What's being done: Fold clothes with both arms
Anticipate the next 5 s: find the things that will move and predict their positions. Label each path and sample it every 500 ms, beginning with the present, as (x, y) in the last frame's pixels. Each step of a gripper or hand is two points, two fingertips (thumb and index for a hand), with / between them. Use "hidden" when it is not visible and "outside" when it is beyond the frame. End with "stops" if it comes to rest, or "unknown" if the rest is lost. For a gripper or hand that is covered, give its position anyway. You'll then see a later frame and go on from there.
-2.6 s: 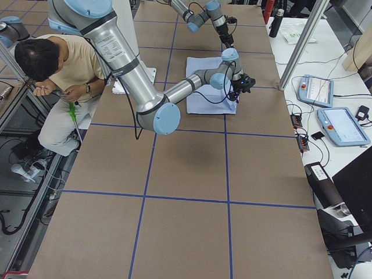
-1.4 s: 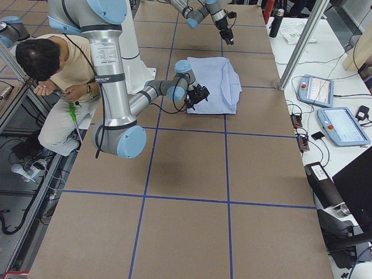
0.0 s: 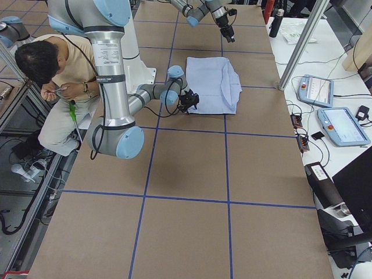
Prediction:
light blue shirt: (212, 86) (213, 86) (209, 86) (199, 88) (189, 89) (185, 90) stops
robot's left gripper: (230, 43)/(233, 43) (230, 42)/(233, 42) (230, 41)/(233, 41) (226, 38)/(229, 36) (219, 39)/(223, 38) (206, 46)/(210, 46) (192, 57)/(197, 58) (192, 51)/(194, 52) (189, 55)/(191, 55) (189, 59)/(191, 59) (189, 59)/(191, 59)
robot's right gripper: (196, 108)/(188, 114) (194, 110)/(192, 111) (189, 105)/(189, 106) (159, 95)/(159, 95) (142, 95)/(138, 99) (165, 79)/(155, 89) (193, 77)/(182, 87) (196, 79)/(187, 89) (199, 79)/(189, 89) stops

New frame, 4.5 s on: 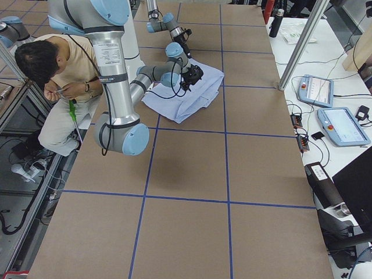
light blue shirt: (185, 90) (185, 90) (185, 90) (191, 88) (202, 85) (212, 83) stops
green-handled grabber tool: (74, 119) (74, 119) (74, 119) (74, 119) (74, 119) (74, 119) (75, 120) (75, 122) (76, 124) (74, 125) (72, 127)
hand on the left: (58, 91)/(57, 98) (58, 91)/(58, 97) (59, 90)/(58, 96) (59, 90)/(59, 96) (60, 90)/(59, 96) (60, 90)/(59, 96) (63, 95)/(62, 101) (65, 100)/(64, 107) (68, 105)/(67, 112) (67, 116)/(66, 122) (66, 126)/(65, 132)
hand on the right: (60, 90)/(62, 94) (61, 89)/(62, 94) (62, 89)/(63, 94) (62, 89)/(63, 94) (63, 89)/(63, 94) (63, 89)/(63, 94) (63, 94)/(64, 99) (63, 98)/(64, 104) (63, 102)/(64, 109) (63, 104)/(64, 112) (64, 107)/(64, 115)
robot's left gripper: (189, 59)/(191, 59) (189, 59)/(191, 59) (190, 60)/(190, 60) (194, 60)/(194, 60) (219, 61)/(219, 61) (238, 58)/(238, 58) (245, 61)/(245, 61) (242, 52)/(242, 54) (229, 40)/(229, 41) stops
robot's right gripper: (200, 80)/(191, 91) (200, 80)/(191, 91) (200, 81)/(191, 92) (200, 82)/(190, 92) (200, 83)/(190, 93) (200, 83)/(190, 94) (200, 83)/(191, 94) (196, 80)/(187, 91) (184, 85)/(180, 95) (181, 89)/(179, 97) (182, 89)/(182, 97)

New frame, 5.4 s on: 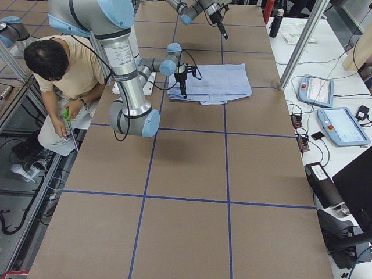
green-handled grabber tool: (71, 128) (78, 127) (84, 127) stops
hand on the left: (66, 133)/(64, 139) (74, 134)/(71, 140) (82, 135)/(78, 141) (82, 137)/(78, 144) (82, 139)/(78, 145) (82, 138)/(78, 144) (82, 137)/(79, 143) (83, 136)/(79, 141) stops
hand on the right: (65, 108)/(64, 117) (73, 111)/(73, 120) (81, 113)/(81, 122) stops
robot's left gripper: (227, 38)/(227, 39) (227, 38)/(227, 38) (227, 37)/(227, 38) (227, 37)/(227, 37) (227, 36)/(227, 37) (227, 36)/(227, 36) (226, 35)/(226, 36) (226, 35)/(226, 35) (225, 35)/(225, 35) (224, 35)/(225, 35) (211, 42)/(214, 40)
robot's right gripper: (185, 90)/(185, 98) (191, 98)/(193, 106) (191, 95)/(191, 104) (190, 87)/(183, 96) (183, 88)/(174, 95) (180, 92)/(172, 98) (179, 94)/(173, 98) (180, 93)/(174, 97) (179, 94)/(178, 95) (178, 93)/(178, 93) (175, 90)/(174, 90)

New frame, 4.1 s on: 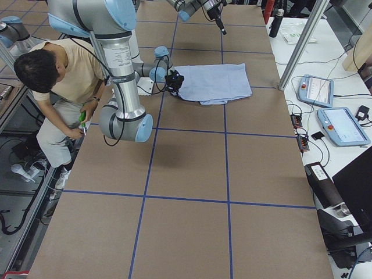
light blue shirt: (212, 83) (211, 83) (209, 84) (208, 84) (207, 84) (207, 84) (206, 84) (205, 84) (205, 83) (200, 82) (193, 82)
hand on the left: (83, 133)/(80, 138) (83, 134)/(81, 139) (84, 134)/(81, 140) (81, 129)/(80, 136) (79, 124)/(80, 132) (80, 121)/(81, 128) (82, 120)/(82, 127) stops
robot's left gripper: (225, 35)/(225, 35) (223, 35)/(225, 34) (205, 45)/(208, 43) (181, 56)/(185, 55) (170, 62)/(173, 62) (167, 66)/(170, 67) (164, 69)/(166, 70) (166, 69)/(166, 69) (167, 66)/(167, 66) (162, 59)/(162, 59) (156, 50)/(156, 50)
robot's right gripper: (178, 94)/(178, 94) (178, 92)/(178, 92) (174, 90)/(173, 91) (172, 91)/(171, 91) (172, 91)/(171, 91) (171, 91)/(171, 91) (171, 91)/(171, 91) (171, 91)/(171, 91) (171, 90)/(171, 91) (168, 85)/(168, 86) (159, 82)/(159, 82)

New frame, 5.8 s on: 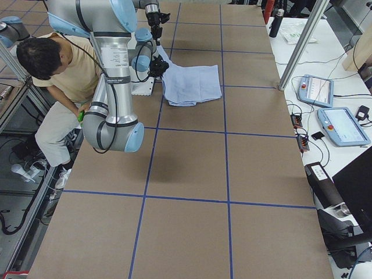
light blue shirt: (188, 83) (193, 83) (197, 84) (200, 85) (202, 85) (204, 85) (206, 85) (207, 86) (208, 87) (210, 87) (212, 87)
hand on the left: (83, 115)/(82, 121) (75, 109)/(73, 115) (68, 103)/(65, 109) (67, 97)/(63, 103) (69, 95)/(66, 101) (72, 99)/(69, 104) (73, 100)/(71, 105) (72, 99)/(70, 104) (69, 98)/(67, 104) (69, 99)/(69, 105) (69, 101)/(70, 106)
hand on the right: (79, 110)/(83, 119) (76, 109)/(79, 117) (72, 108)/(75, 115) (68, 103)/(71, 109) (67, 99)/(70, 104) (70, 100)/(74, 105) (74, 101)/(77, 105) (73, 100)/(76, 104) (67, 98)/(69, 104) (65, 97)/(68, 103) (64, 96)/(66, 102)
robot's left gripper: (158, 46)/(158, 46) (177, 48)/(177, 48) (193, 54)/(193, 54) (209, 59)/(209, 59) (213, 61)/(213, 61) (219, 62)/(219, 62) (223, 59)/(227, 58) (226, 54)/(230, 53) (229, 49)/(232, 48) (228, 46)/(232, 46) (229, 45)/(232, 44)
robot's right gripper: (162, 79)/(161, 79) (179, 80)/(179, 80) (192, 84)/(191, 84) (202, 86)/(201, 87) (212, 89)/(212, 89) (219, 88)/(219, 89) (231, 80)/(224, 85) (226, 77)/(217, 85) (219, 87)/(215, 90) (233, 93)/(233, 93) (243, 97)/(243, 97)

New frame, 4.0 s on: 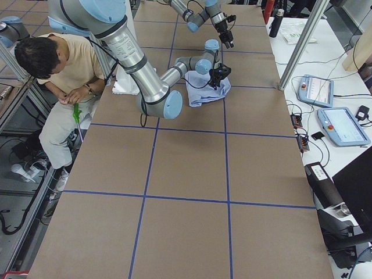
robot's left gripper: (229, 49)/(232, 48) (228, 46)/(232, 46) (229, 45)/(232, 44) (229, 38)/(231, 40) (230, 20)/(228, 23) (229, 2)/(224, 7) outside outside outside outside outside
robot's right gripper: (219, 86)/(215, 90) (232, 93)/(232, 93) (243, 97)/(243, 97) (249, 108)/(249, 108) (253, 131)/(253, 131) (242, 165)/(242, 165) (227, 178)/(228, 188) (221, 169)/(223, 189) (223, 164)/(225, 184) (223, 160)/(226, 179) (217, 162)/(219, 182)

